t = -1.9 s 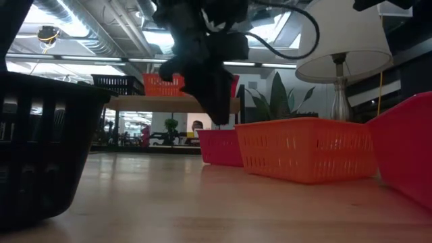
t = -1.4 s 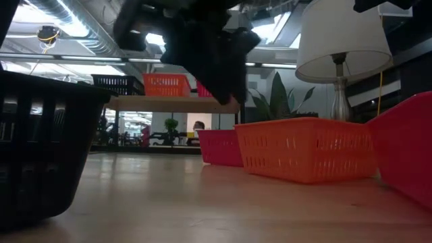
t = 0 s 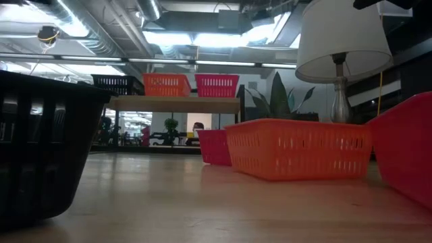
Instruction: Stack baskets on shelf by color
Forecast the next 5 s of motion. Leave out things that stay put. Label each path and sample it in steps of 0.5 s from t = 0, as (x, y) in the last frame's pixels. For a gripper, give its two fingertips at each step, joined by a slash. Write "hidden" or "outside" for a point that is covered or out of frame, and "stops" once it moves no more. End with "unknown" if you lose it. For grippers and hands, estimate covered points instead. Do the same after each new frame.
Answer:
black plastic basket: hidden hidden hidden hidden hidden hidden (73, 6) (151, 1) (141, 7) (132, 13) (127, 34)
black plastic basket: (42, 148) (42, 148) (42, 148) (43, 148) (46, 148) (50, 148) stops
robot's left gripper: outside outside outside outside outside outside outside outside outside (118, 11)/(118, 11) (111, 21)/(111, 21)
robot's right gripper: (360, 2)/(359, 7) (376, 2)/(374, 8) (394, 2)/(390, 8) (394, 2)/(389, 8) (393, 2)/(389, 8) (392, 2)/(387, 8) (392, 2)/(387, 8) (394, 2)/(389, 8) (394, 1)/(389, 8) (394, 1)/(389, 8) (384, 2)/(380, 8)

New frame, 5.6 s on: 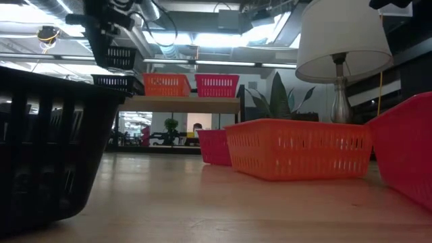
black plastic basket: (121, 59) (121, 65) (119, 69) (117, 75) (117, 83) stops
black plastic basket: (53, 148) (53, 148) (53, 148) (53, 148) (53, 148) (53, 148) (53, 148) (53, 148) (53, 148) (53, 148) (50, 125)
robot's left gripper: (100, 61)/(100, 61) (99, 67)/(99, 67) (102, 67)/(101, 67) (103, 67)/(99, 67) (108, 63)/(107, 61) (123, 12)/(122, 2) outside outside outside outside outside
robot's right gripper: (381, 1)/(377, 6) (381, 1)/(377, 6) (381, 1)/(377, 6) (381, 1)/(377, 6) (381, 1)/(377, 6) (393, 0)/(388, 7) (398, 15)/(393, 19) (423, 13)/(416, 19) (424, 19)/(417, 24) stops

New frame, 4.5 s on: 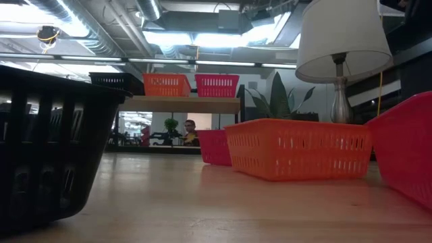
black plastic basket: (53, 148) (50, 125) (46, 119) (41, 138) (61, 117) (98, 70) (135, 22) (142, 17) (129, 40) (117, 62) (117, 66)
robot's left gripper: outside outside outside outside (24, 126)/(23, 126) outside outside outside (109, 45)/(109, 45) (116, 55)/(116, 55) (118, 58)/(118, 58)
robot's right gripper: (422, 21)/(415, 26) (422, 21)/(415, 26) (422, 21)/(415, 26) (421, 21)/(415, 26) (421, 21)/(415, 26) (423, 18)/(416, 23) (429, 19)/(421, 24) (405, 20)/(400, 25) stops

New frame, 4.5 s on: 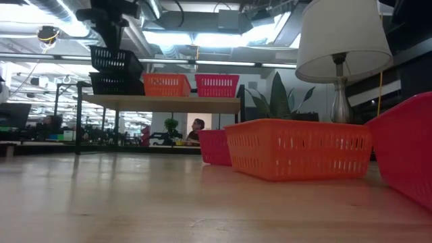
black plastic basket: (117, 62) (117, 66) (117, 70) (117, 73) (116, 73) (115, 73) (116, 77) (117, 80) stops
robot's left gripper: (116, 55)/(116, 55) (118, 58)/(118, 58) (121, 65)/(119, 65) (123, 61)/(120, 62) (121, 61)/(118, 62) (122, 63)/(119, 63) (120, 64)/(117, 63) (118, 57)/(115, 56) (104, 74)/(101, 74) (107, 75)/(104, 76) (108, 67)/(106, 65)

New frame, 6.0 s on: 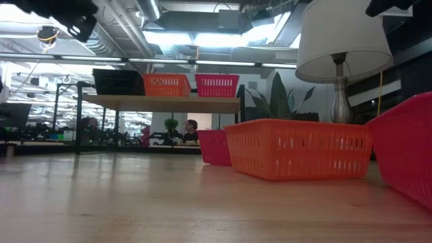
robot's left gripper: (97, 5)/outside (103, 37)/(98, 34) (103, 49)/(99, 47) (100, 63)/(97, 60) stops
robot's right gripper: (375, 9)/(372, 14) (355, 12)/(353, 15) (322, 32)/(320, 36) outside outside outside outside outside outside outside outside

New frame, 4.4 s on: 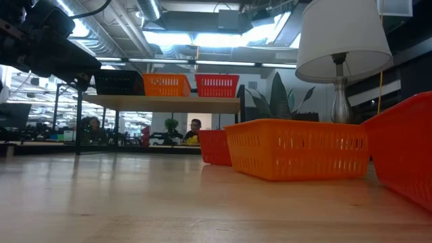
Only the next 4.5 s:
orange plastic basket: hidden hidden hidden hidden (174, 14) (171, 54) (177, 65) (168, 78) stops
robot's right gripper: outside outside outside outside outside (162, 51)/(162, 51) (172, 61)/(173, 61) (170, 60)/(172, 61) (169, 36)/(174, 41) (214, 42)/(221, 51)

